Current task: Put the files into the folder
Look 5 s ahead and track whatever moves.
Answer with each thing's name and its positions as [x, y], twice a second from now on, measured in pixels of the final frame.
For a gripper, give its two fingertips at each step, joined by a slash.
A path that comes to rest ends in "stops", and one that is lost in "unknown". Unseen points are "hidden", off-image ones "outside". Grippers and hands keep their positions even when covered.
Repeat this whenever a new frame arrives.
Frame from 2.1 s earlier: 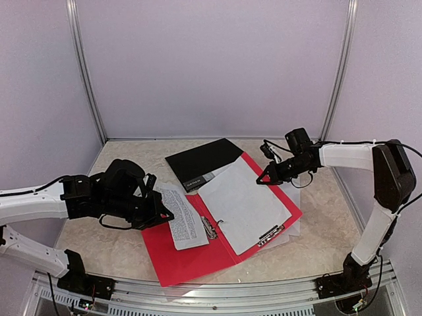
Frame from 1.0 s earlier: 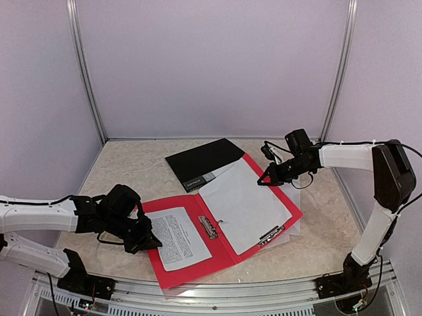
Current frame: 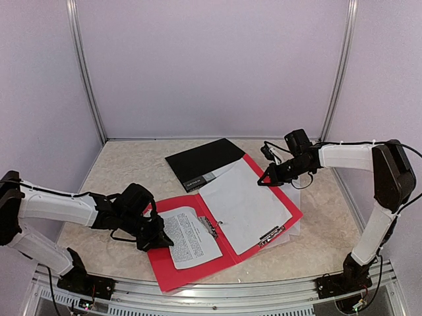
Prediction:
robot's left gripper: [172, 244]/[172, 244] [175, 246]/[175, 246] [167, 246]/[167, 246] [171, 243]/[171, 243] [171, 240]/[171, 240] [171, 242]/[174, 241] [164, 246]/[176, 240] [157, 240]/[175, 232] [165, 232]/[184, 226] [174, 226]/[193, 221] [183, 217]/[200, 211]
robot's right gripper: [259, 184]/[259, 184] [259, 184]/[259, 184] [258, 184]/[258, 184] [258, 183]/[258, 183] [257, 184]/[257, 184] [257, 184]/[257, 184] [257, 183]/[257, 183] [256, 184]/[260, 183] [249, 171]/[257, 169] [241, 161]/[252, 157] [228, 158]/[239, 152]

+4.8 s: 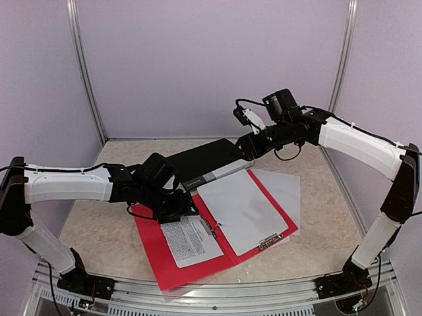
printed paper sheet: [188, 237] [191, 232] [191, 232] [191, 231] [191, 231] [191, 231] [191, 231] [191, 231] [191, 231] [190, 231] [185, 227]
robot's right gripper: [231, 154]/[242, 148] [226, 197]/[234, 190] [222, 214]/[228, 206] [221, 226]/[225, 220] [222, 226]/[226, 221] [221, 219]/[225, 213] [220, 220]/[224, 214] [219, 218]/[221, 214] stops

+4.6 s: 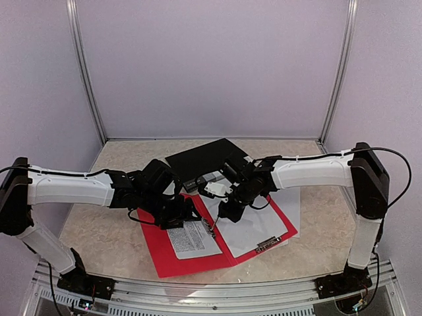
printed paper sheet: [189, 230] [184, 225] [179, 221] [175, 218] [175, 219] [175, 220] [178, 224] [183, 230] [182, 230] [165, 230] [168, 220]
red clip folder: [214, 224] [210, 223] [205, 222] [202, 222] [202, 223] [202, 225] [205, 228] [210, 234] [210, 234] [194, 234] [196, 226]
blank white sheet: [272, 202] [273, 208] [274, 214] [275, 219] [276, 222] [278, 224] stops
robot's left gripper: [183, 225]/[200, 218] [182, 225]/[199, 219] [182, 225]/[199, 220] [176, 227]/[195, 226] [172, 228]/[193, 236] [180, 228]/[200, 238] [180, 221]/[198, 233] [183, 221]/[201, 234] [181, 221]/[201, 234] [173, 219]/[191, 234] [172, 209]/[191, 223]
robot's right gripper: [220, 216]/[220, 216] [219, 215]/[219, 215] [211, 216]/[211, 216] [208, 214]/[208, 214] [214, 217]/[214, 217] [209, 216]/[209, 216] [212, 223]/[212, 223] [216, 224]/[216, 224] [216, 225]/[216, 225] [203, 227]/[203, 227] [201, 202]/[201, 202]

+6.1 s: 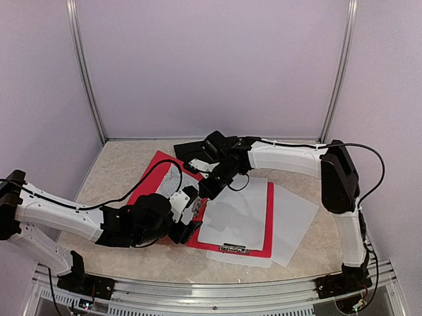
printed paper sheet: [177, 196] [177, 196] [177, 196] [177, 196] [177, 196] [177, 196] [175, 197] [172, 197] [169, 197] [168, 198] [167, 203]
robot's left gripper: [185, 208]/[201, 223] [179, 206]/[196, 219] [168, 198]/[186, 210] [165, 197]/[183, 208] [166, 199]/[184, 211] [168, 202]/[185, 214] [174, 211]/[190, 224] [183, 212]/[199, 227] [186, 212]/[201, 227] [183, 205]/[198, 217] [185, 212]/[196, 221]
robot's right gripper: [200, 197]/[201, 196] [206, 199]/[212, 191] [202, 204]/[206, 197] [205, 205]/[207, 200] [207, 204]/[208, 200] [208, 203]/[208, 201] [207, 199]/[207, 199] [203, 199]/[203, 199] stops

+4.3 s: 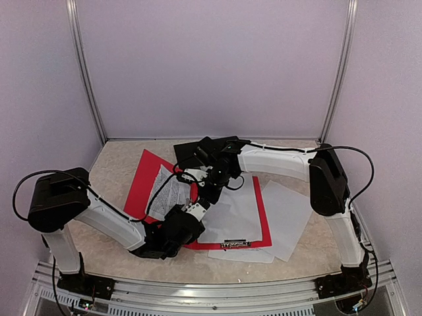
printed paper sheet: [169, 197] [167, 201] [167, 206] [166, 210] stops
red clip folder: [196, 204] [196, 206] [197, 209] stops
robot's left gripper: [183, 206]/[199, 220] [184, 209]/[197, 219] [184, 215]/[192, 221] [186, 222]/[191, 225] stops
robot's right gripper: [202, 200]/[202, 200] [202, 200]/[202, 200] [199, 201]/[199, 201] [191, 195]/[191, 195] [194, 204]/[195, 203] [192, 206]/[196, 198] [190, 205]/[195, 197] [190, 206]/[194, 199] [192, 204]/[194, 201] [194, 200]/[194, 200] [193, 199]/[193, 199]

